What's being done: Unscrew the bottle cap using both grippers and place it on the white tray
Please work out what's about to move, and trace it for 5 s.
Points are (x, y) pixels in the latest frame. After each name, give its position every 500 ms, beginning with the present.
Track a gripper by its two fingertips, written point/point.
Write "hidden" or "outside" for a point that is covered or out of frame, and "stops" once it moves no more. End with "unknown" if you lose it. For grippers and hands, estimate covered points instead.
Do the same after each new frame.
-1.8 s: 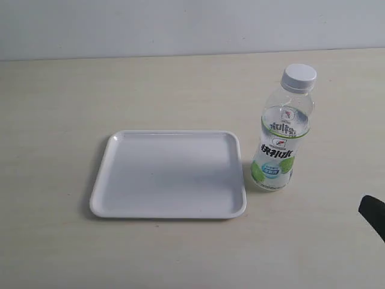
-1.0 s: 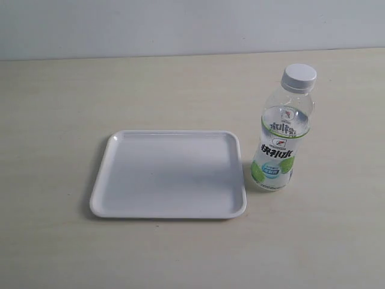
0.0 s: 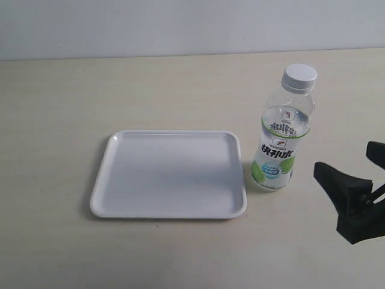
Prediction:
clear plastic bottle with green and white label: (283, 132) (283, 132) (283, 132) (281, 130) (280, 128) (280, 128) (273, 130) (268, 136) (264, 135) stops
white bottle cap: (299, 77) (299, 77) (299, 77) (297, 75) (295, 73) (295, 72) (278, 71) (265, 78) (257, 79) (250, 78) (250, 79)
robot's right gripper: (313, 169)/(366, 148) (280, 197)/(325, 175) (258, 179)/(301, 164) (254, 163)/(296, 151) (247, 146)/(289, 136) (253, 138)/(287, 131) (249, 139)/(283, 124) (248, 149)/(280, 126) (246, 155)/(275, 131) stops

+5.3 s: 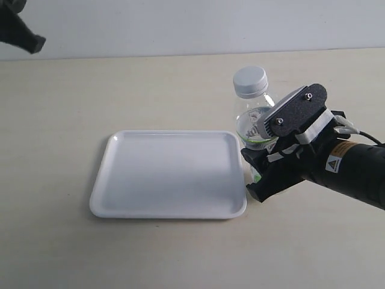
clear plastic bottle with green and white label: (261, 136) (262, 137) (262, 139) (262, 142) stops
white bottle cap: (250, 80) (250, 82) (250, 85) (250, 87) (249, 89) (249, 89) (247, 89) (245, 90) (243, 89) (242, 89) (240, 86)
robot's left gripper: (18, 2)/(19, 2) (29, 66)/(30, 66) (148, 54)/(174, 64) (184, 38)/(219, 43) (218, 63)/(255, 77) (231, 71)/(268, 92) (231, 77)/(267, 99) (237, 84)/(260, 97) (237, 88)/(263, 98) (225, 91)/(259, 90) (223, 91)/(257, 86)
robot's right gripper: (245, 154)/(274, 130) (246, 157)/(275, 132) (247, 161)/(276, 136) stops

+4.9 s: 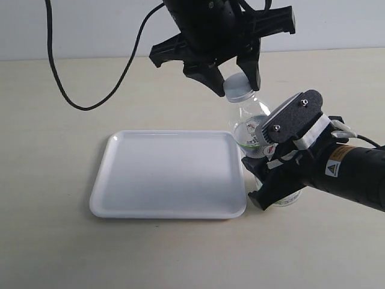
robot's left gripper: (223, 92)/(257, 86) (207, 89)/(269, 92) (218, 67)/(261, 103) (217, 63)/(258, 93) (223, 62)/(262, 82) (219, 76)/(250, 89) (225, 78)/(258, 89) (227, 91)/(259, 101) (229, 83)/(261, 93) (229, 85)/(250, 92) (228, 86)/(252, 90)

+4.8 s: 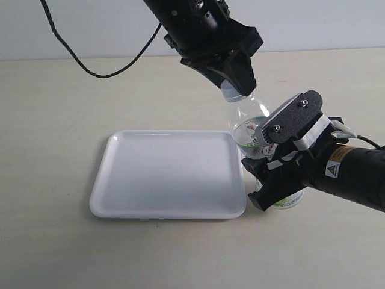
clear plastic bottle with green and white label: (262, 144) (264, 144) (266, 144) (266, 144) (268, 145) (259, 134) (260, 137) stops
white bottle cap: (237, 87) (243, 88) (248, 89) (248, 89) (244, 86) (241, 75) (242, 78) (245, 76) stops
robot's left gripper: (228, 85)/(251, 91) (227, 85)/(255, 85) (237, 99)/(271, 91) (235, 101)/(269, 87) (230, 99)/(264, 83) (231, 95)/(303, 77) (211, 37)/(268, 49) (229, 52)/(269, 76) (227, 67)/(266, 90) (231, 68)/(270, 89) (236, 71)/(263, 85)
robot's right gripper: (246, 164)/(274, 138) (245, 158)/(273, 133) (247, 163)/(276, 137) (248, 164)/(277, 137) (247, 163)/(276, 138) (240, 153)/(269, 126) (241, 157)/(270, 131) (241, 158)/(271, 134) stops

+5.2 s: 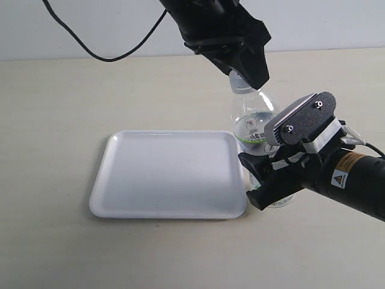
clear plastic bottle with green and white label: (260, 138) (260, 138) (260, 138) (261, 140) (262, 145) (260, 142) (258, 139) (259, 138) (277, 128) (268, 137) (268, 138)
white bottle cap: (245, 76) (245, 76) (245, 76) (244, 78) (239, 84) (236, 80) (233, 76) (236, 75) (269, 60) (260, 74) (260, 75)
robot's left gripper: (236, 71)/(264, 85) (236, 74)/(264, 87) (237, 79)/(260, 89) (233, 83)/(262, 85) (226, 94)/(259, 88) (220, 100)/(251, 84) (206, 100)/(270, 85) (207, 46)/(262, 52) (223, 40)/(271, 50) (240, 55)/(285, 74) (240, 70)/(282, 95)
robot's right gripper: (241, 158)/(271, 135) (241, 158)/(271, 135) (241, 158)/(271, 135) (241, 159)/(271, 135) (242, 162)/(272, 137) (242, 163)/(271, 138) (238, 158)/(267, 133) (239, 157)/(269, 132) (252, 142)/(286, 121) (245, 152)/(277, 131) (244, 153)/(276, 132)

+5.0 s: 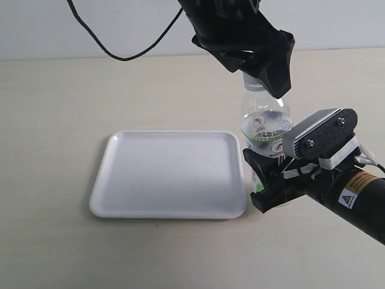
clear plastic bottle with green and white label: (268, 138) (267, 138) (267, 138) (267, 138) (266, 139) (267, 138) (272, 135) (287, 131) stops
white bottle cap: (260, 75) (259, 75) (258, 75) (255, 75) (251, 72) (251, 62) (250, 49) (228, 56) (191, 106) (169, 131) (156, 147)
robot's left gripper: (240, 70)/(282, 95) (249, 73)/(274, 87) (249, 75)/(275, 85) (242, 79)/(276, 80) (232, 86)/(268, 75) (236, 84)/(267, 64) (244, 47)/(280, 28) (209, 59)/(239, 77) (162, 90)/(187, 108) (140, 122)/(162, 137) (146, 144)/(165, 160)
robot's right gripper: (244, 153)/(276, 132) (243, 153)/(275, 132) (243, 153)/(275, 132) (243, 153)/(275, 132) (243, 155)/(275, 133) (242, 153)/(274, 134) (239, 151)/(272, 131) (257, 144)/(292, 129) (260, 143)/(296, 128) (261, 139)/(297, 124) (261, 147)/(296, 132)

